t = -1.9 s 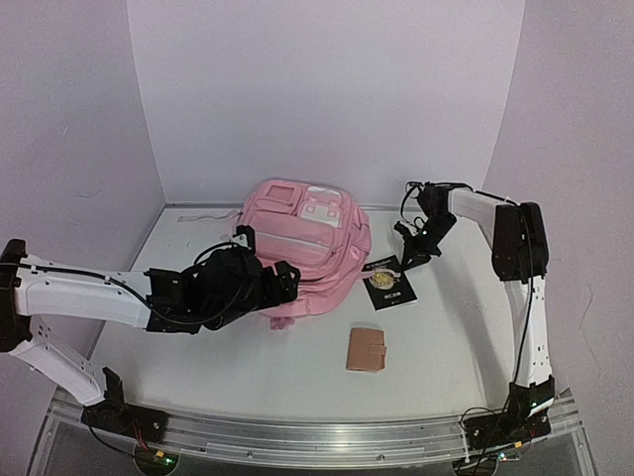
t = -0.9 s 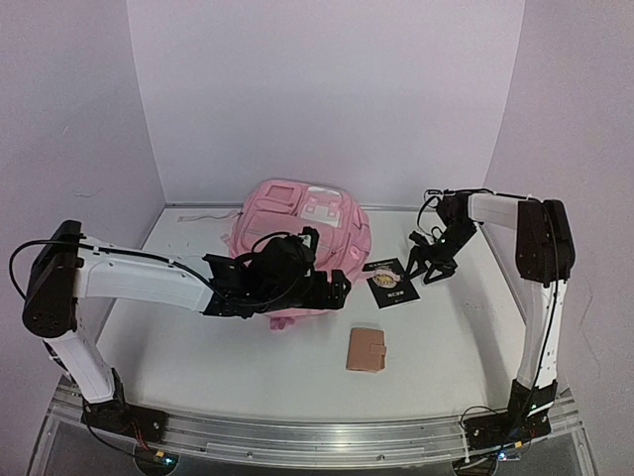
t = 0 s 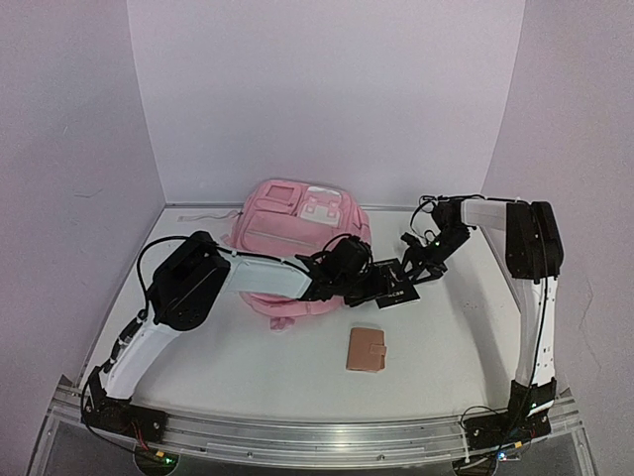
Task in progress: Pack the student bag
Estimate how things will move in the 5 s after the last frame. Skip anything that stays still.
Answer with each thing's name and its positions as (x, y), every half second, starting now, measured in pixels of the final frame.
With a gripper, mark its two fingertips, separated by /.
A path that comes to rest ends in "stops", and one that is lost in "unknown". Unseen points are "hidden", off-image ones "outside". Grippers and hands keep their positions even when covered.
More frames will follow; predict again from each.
black book with gold moon: (390, 283) (384, 285) (373, 289) (373, 290) (373, 289) (388, 285) (392, 280) (381, 277) (380, 278) (377, 279) (371, 262)
left gripper: (392, 278)/(387, 291) (392, 278)/(387, 291) (389, 279)/(385, 294) (390, 279)/(386, 296) (390, 279)/(385, 295) (375, 265)/(372, 274) (365, 264)/(365, 274) (366, 285)/(366, 296) (372, 288)/(371, 294) (367, 289)/(367, 294) (361, 274)/(361, 277)
right gripper: (401, 275)/(411, 284) (396, 280)/(405, 291) (392, 287)/(395, 294) (390, 288)/(394, 295) (389, 288)/(393, 293) (402, 277)/(406, 281) (402, 269)/(405, 273) (387, 270)/(390, 274) (385, 270)/(388, 275) (384, 269)/(387, 274) (389, 255)/(392, 259)

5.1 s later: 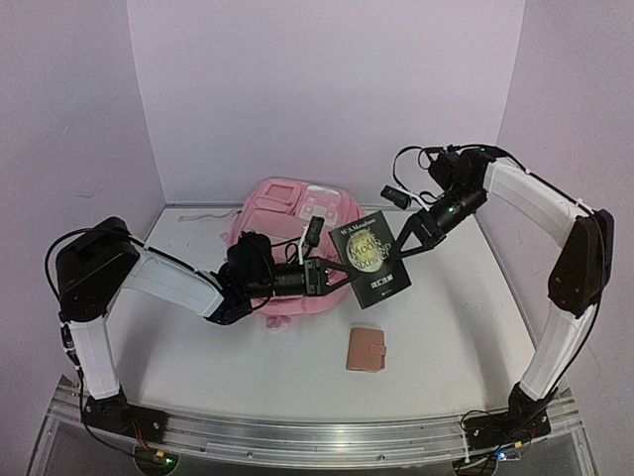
black book with gold moon: (371, 260) (334, 205) (334, 201) (340, 213) (349, 250) (355, 279) (354, 290) (339, 290) (248, 268) (219, 270) (213, 274)
left gripper: (360, 272)/(360, 275) (326, 226)/(328, 230) (328, 224)/(331, 228) (335, 230)/(337, 233) (328, 264)/(328, 269) (315, 282)/(314, 287) (318, 289)/(317, 294) (316, 290)/(316, 295) (237, 277)/(238, 280) (212, 279)/(214, 282) (207, 283)/(209, 286)
right gripper: (390, 253)/(393, 257) (379, 234)/(390, 249) (363, 216)/(364, 231) (370, 209)/(372, 216) (370, 244)/(373, 248) (374, 269)/(377, 274) (373, 278)/(376, 283) (358, 275)/(361, 280) (325, 244)/(328, 248) (289, 271)/(294, 275) (270, 280)/(275, 285)

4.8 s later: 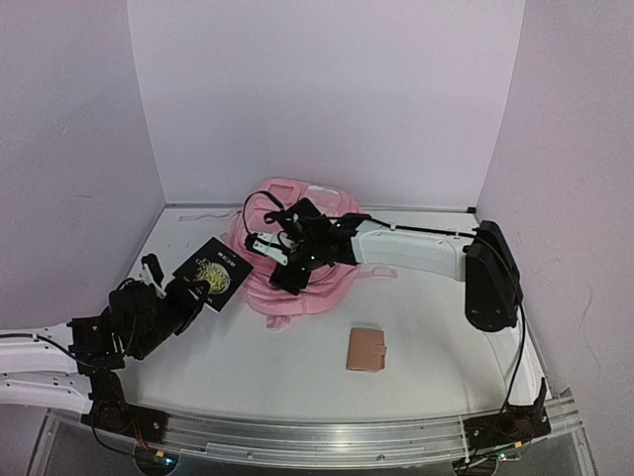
pink backpack: (299, 247) (299, 246) (299, 247) (299, 248) (302, 253) (308, 261) (312, 263) (325, 258) (333, 256) stops
black book with gold moon: (213, 274) (214, 274) (232, 277) (251, 270) (270, 241) (287, 234) (293, 230) (299, 235) (302, 239) stops
black book with pale lettering: hidden hidden hidden (281, 230) (288, 233) (298, 239) (305, 241) (317, 237) (324, 236) stops
left gripper: (207, 283)/(209, 286) (208, 283)/(210, 286) (226, 286)/(228, 289) (245, 276)/(247, 279) (268, 242)/(270, 245) (288, 228)/(290, 232) (298, 222)/(300, 226) (296, 228)/(300, 233) (293, 234)/(298, 245) (291, 238)/(297, 254) (289, 251)/(293, 263)
right gripper: (269, 282)/(275, 287) (271, 275)/(276, 280) (275, 247)/(279, 252) (279, 227)/(282, 231) (282, 220)/(286, 224) (292, 215)/(295, 219) (302, 209)/(305, 213) (324, 210)/(327, 214) (335, 212)/(338, 216) stops

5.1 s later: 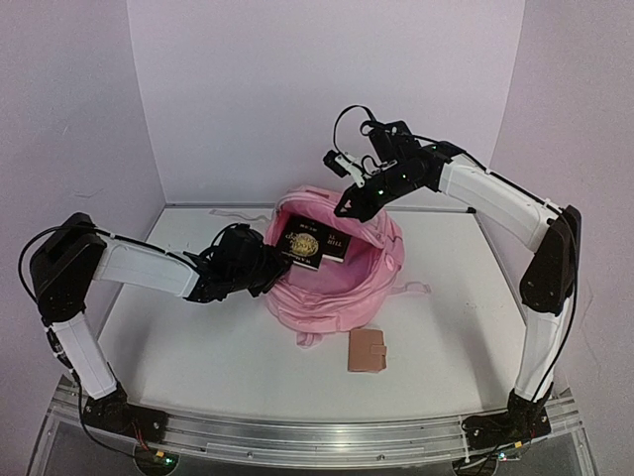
pink backpack: (334, 260) (334, 260) (334, 261) (342, 260) (352, 262) stops
black book with gold moon: (302, 242) (306, 240) (317, 237) (327, 240) (343, 249) hidden hidden hidden hidden hidden hidden
brown leather wallet: (368, 351) (368, 351) (368, 352) (370, 353) (379, 359) (381, 364) stops
black book with pale lettering: (326, 240) (326, 240) (326, 242) (333, 244) (346, 252) hidden hidden hidden hidden hidden hidden
left gripper: (289, 257)/(291, 264) (293, 250)/(295, 256) (300, 235)/(302, 243) (298, 232)/(299, 237) (286, 227)/(287, 231) (296, 225)/(297, 229) (301, 226)/(299, 235) (301, 227)/(301, 233) (306, 241)/(307, 246) (315, 261)/(315, 265) (318, 273)/(318, 278)
right gripper: (334, 212)/(337, 216) (334, 213)/(337, 217) (336, 217)/(339, 221) (353, 227)/(356, 231) (372, 250)/(376, 254) (378, 268)/(381, 272) (379, 273)/(382, 277) (379, 274)/(382, 278) (376, 277)/(380, 280) (373, 280)/(377, 283) (383, 276)/(386, 279)

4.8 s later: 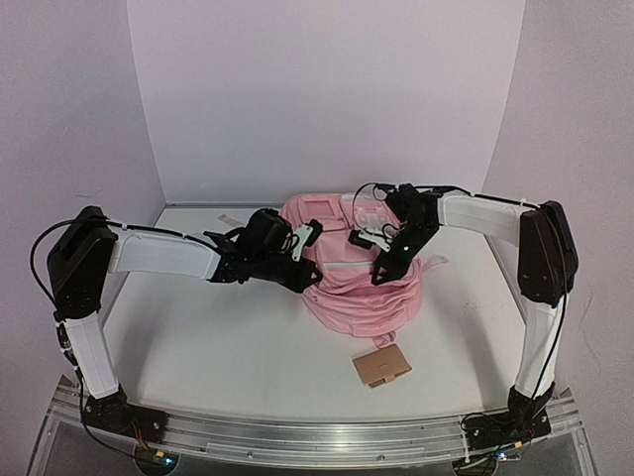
pink backpack: (353, 263) (351, 262) (348, 262) (337, 262) (328, 262) stops
left gripper: (321, 274)/(321, 279) (312, 271)/(312, 276) (317, 276)/(317, 281) (330, 284)/(329, 289) (349, 289)/(348, 294) (356, 286)/(354, 293) (351, 281)/(349, 288) (347, 276)/(345, 283) (338, 276)/(336, 283) (330, 282)/(329, 288) (337, 291)/(340, 297)
right gripper: (371, 282)/(375, 285) (405, 265)/(408, 268) (403, 281)/(409, 288) (381, 295)/(388, 304) (365, 295)/(372, 304) (365, 295)/(371, 303) (370, 297)/(375, 303) (376, 298)/(379, 303) (373, 300)/(376, 304) (371, 300)/(374, 304) (371, 294)/(374, 298)

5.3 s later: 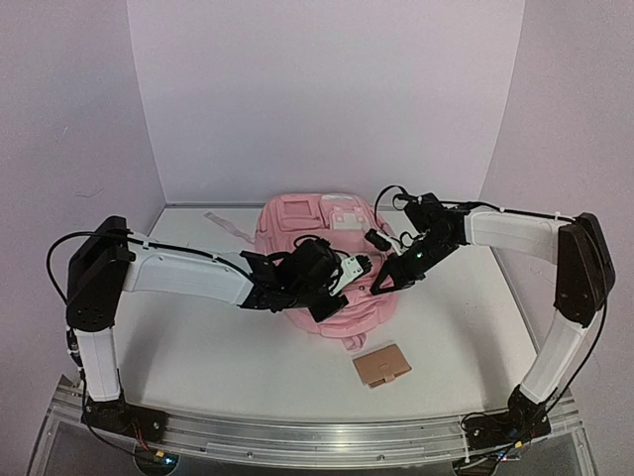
pink backpack: (326, 264) (323, 267) (307, 271) (304, 273) (301, 274) (299, 275) (296, 277) (295, 278) (292, 278) (290, 272) (291, 272)
left gripper: (343, 296)/(348, 302) (338, 296)/(342, 303) (309, 298)/(313, 306) (318, 300)/(322, 308) (330, 302)/(334, 310) (339, 304)/(343, 312) (327, 308)/(331, 316) (319, 312)/(323, 320) (310, 314)/(315, 322) (293, 292)/(298, 306) (270, 262)/(270, 290)
right gripper: (371, 291)/(373, 295) (372, 288)/(375, 292) (373, 280)/(376, 283) (369, 281)/(371, 287) (363, 282)/(365, 291) (359, 281)/(361, 291) (362, 265)/(365, 268) (362, 265)/(365, 268) (365, 272)/(368, 275) (362, 249)/(364, 253) (351, 211)/(353, 215)

